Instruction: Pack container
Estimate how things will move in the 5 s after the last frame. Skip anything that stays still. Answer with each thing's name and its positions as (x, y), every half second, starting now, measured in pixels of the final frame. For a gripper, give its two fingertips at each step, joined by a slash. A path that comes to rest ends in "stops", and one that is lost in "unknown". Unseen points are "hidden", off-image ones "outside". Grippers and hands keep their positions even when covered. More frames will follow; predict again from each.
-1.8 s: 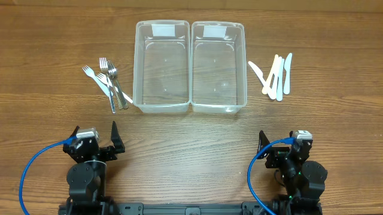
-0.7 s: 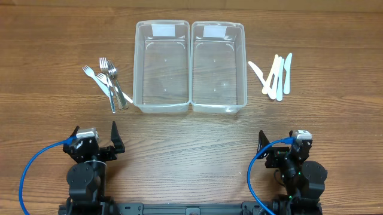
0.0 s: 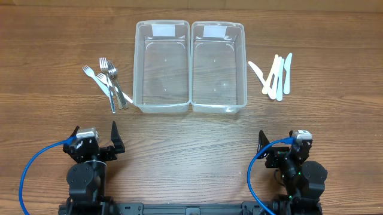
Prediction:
robot's left gripper: (81, 128)/(113, 123) (90, 126)/(122, 124) (109, 122)/(137, 127) (107, 104)/(137, 106) (122, 82)/(153, 89) (139, 80)/(170, 91) (140, 81)/(171, 91) (143, 82)/(173, 92) stops
robot's right gripper: (261, 133)/(289, 133) (251, 135)/(278, 130) (253, 130)/(277, 128) (265, 90)/(291, 96) (264, 68)/(290, 80) (264, 64)/(286, 68) (260, 75)/(282, 75) (255, 77)/(272, 75) (252, 79)/(267, 78) (253, 83)/(263, 82) (260, 84)/(268, 84)

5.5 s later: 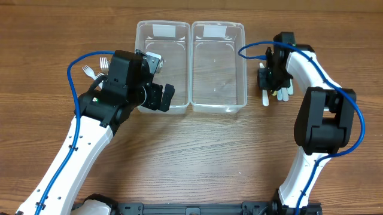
white plastic knife: (264, 84) (246, 60) (220, 58) (208, 75) stops
light blue plastic knife: (278, 79) (278, 79) (278, 79) (278, 79) (278, 79) (278, 79) (276, 78) (269, 69) (257, 54) (245, 46) (229, 67)
robot's right gripper: (264, 88)/(265, 88) (265, 39)/(266, 39) (214, 61)/(229, 63) (250, 39)/(270, 44) (279, 73)/(287, 77) (274, 82)/(281, 86) (273, 84)/(281, 88) (273, 88)/(275, 89) (274, 91)/(275, 91) (239, 57)/(240, 58) (231, 60)/(247, 61)

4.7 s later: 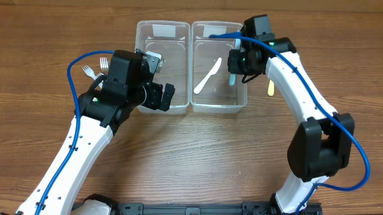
light blue plastic knife: (235, 59) (225, 73) stops
robot's right gripper: (228, 67)/(237, 68) (258, 48)/(274, 53) (270, 71)/(282, 76) (268, 78)/(278, 82) (271, 84)/(274, 85) (275, 75)/(277, 76) (268, 51)/(281, 55) (272, 68)/(285, 72) (268, 77)/(279, 81) (274, 81)/(276, 81) (268, 62)/(270, 62)

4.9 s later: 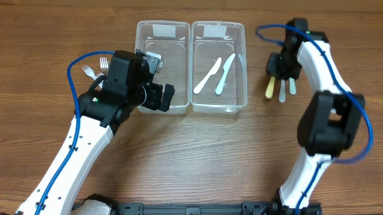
yellow plastic knife: (273, 76) (255, 75) (236, 75) (218, 74) stops
robot's right gripper: (272, 74)/(274, 75) (223, 52)/(228, 53) (238, 48)/(258, 51) (288, 61)/(309, 67) (280, 80)/(294, 83) (275, 87)/(286, 90) (280, 89)/(282, 89) (277, 77)/(279, 77) (237, 59)/(238, 58) (238, 60)/(239, 60) (282, 54)/(298, 60)

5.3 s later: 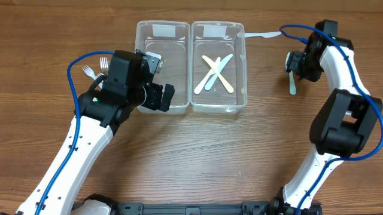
robot's right gripper: (287, 69)/(303, 75) (284, 78)/(298, 83) (288, 83)/(291, 84) (289, 80)/(291, 81) (285, 61)/(301, 67) (284, 64)/(299, 71) (284, 73)/(294, 77) (287, 80)/(289, 81) (287, 77)/(288, 77) (285, 56)/(293, 58) (282, 75)/(295, 80)

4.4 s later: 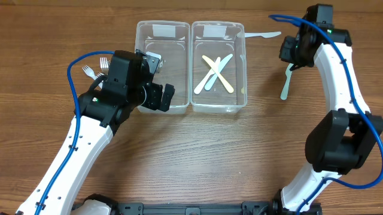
mint plastic knife: (288, 79) (288, 79) (288, 79) (289, 80) (290, 74) (293, 57) (238, 46) (205, 72) stops
robot's right gripper: (283, 55)/(290, 58) (283, 77)/(294, 81) (281, 84)/(294, 89) (286, 89)/(289, 90) (285, 89)/(288, 90) (287, 63)/(290, 64) (236, 60)/(239, 60) (219, 49)/(236, 49) (260, 24)/(279, 30) (261, 21)/(276, 28) (255, 19)/(272, 27)

